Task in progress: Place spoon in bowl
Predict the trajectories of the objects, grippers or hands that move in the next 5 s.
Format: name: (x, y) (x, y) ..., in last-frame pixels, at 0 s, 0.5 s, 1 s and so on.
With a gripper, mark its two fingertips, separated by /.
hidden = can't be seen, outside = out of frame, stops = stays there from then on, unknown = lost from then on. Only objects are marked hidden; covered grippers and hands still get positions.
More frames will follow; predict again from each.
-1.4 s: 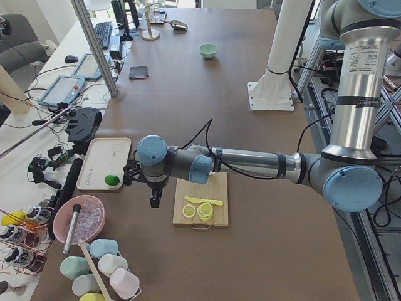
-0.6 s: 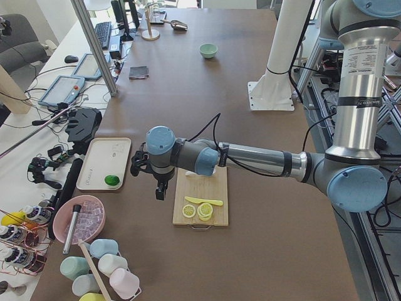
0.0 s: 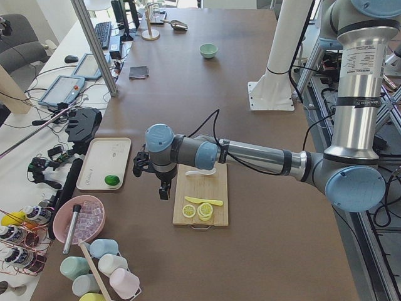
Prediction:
robot's left gripper: (167, 197)/(171, 176) (167, 197)/(172, 177) (168, 196)/(173, 176) (166, 189)/(173, 170) (165, 180)/(171, 162) (167, 167)/(173, 151) stops
robot's right gripper: (198, 7)/(200, 2) (198, 7)/(200, 2) (198, 7)/(199, 2) (198, 9)/(199, 4) (198, 13)/(198, 8) (200, 27)/(200, 22) (204, 39)/(203, 34) (205, 44)/(205, 39) (206, 46)/(206, 41) (205, 48)/(205, 45) (205, 48)/(205, 47)

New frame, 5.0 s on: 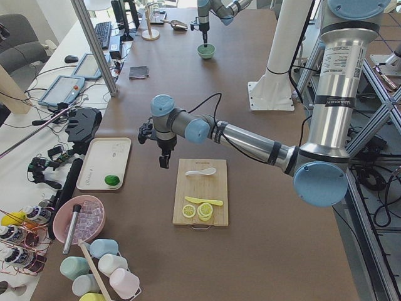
green bowl: (206, 51) (207, 61) (208, 71) (209, 82) (210, 87) (212, 93) stops
white spoon: (202, 172) (202, 172) (202, 172) (202, 172) (202, 172) (202, 172) (202, 170) (201, 169) (201, 156) (201, 131) (202, 106)
robot's left gripper: (166, 168)/(171, 152) (171, 178)/(175, 161) (179, 178)/(180, 162) (187, 179)/(187, 164) (191, 183)/(190, 169) (193, 182)/(193, 168) (194, 180)/(194, 171) (194, 176)/(194, 173) (192, 165)/(192, 162) (185, 132)/(185, 130) (188, 100)/(188, 98)
robot's right gripper: (205, 48)/(205, 47) (203, 53)/(203, 53) (207, 67)/(207, 67) (210, 78)/(210, 78) (212, 85)/(212, 85) (213, 89)/(213, 88) (211, 89)/(213, 85) (208, 79)/(211, 74) (202, 66)/(206, 62) (199, 54)/(202, 50) (197, 43)/(200, 39)

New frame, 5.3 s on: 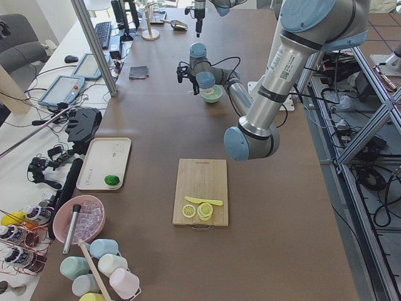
robot's left gripper: (197, 95)/(196, 93) (203, 90)/(203, 88) (194, 98)/(195, 87) (178, 114)/(182, 101) (167, 160)/(176, 145) (179, 204)/(187, 183) (187, 213)/(194, 192) (186, 215)/(194, 194) (188, 219)/(195, 197) (188, 218)/(195, 196) (188, 213)/(195, 191)
robot's right gripper: (198, 37)/(200, 32) (200, 29)/(202, 25) (202, 25)/(203, 20) (202, 22)/(203, 17) (202, 17)/(203, 13) (202, 17)/(203, 12) (202, 17)/(203, 12) (202, 16)/(203, 11) (200, 14)/(201, 9) (199, 11)/(200, 7) (200, 10)/(200, 6)

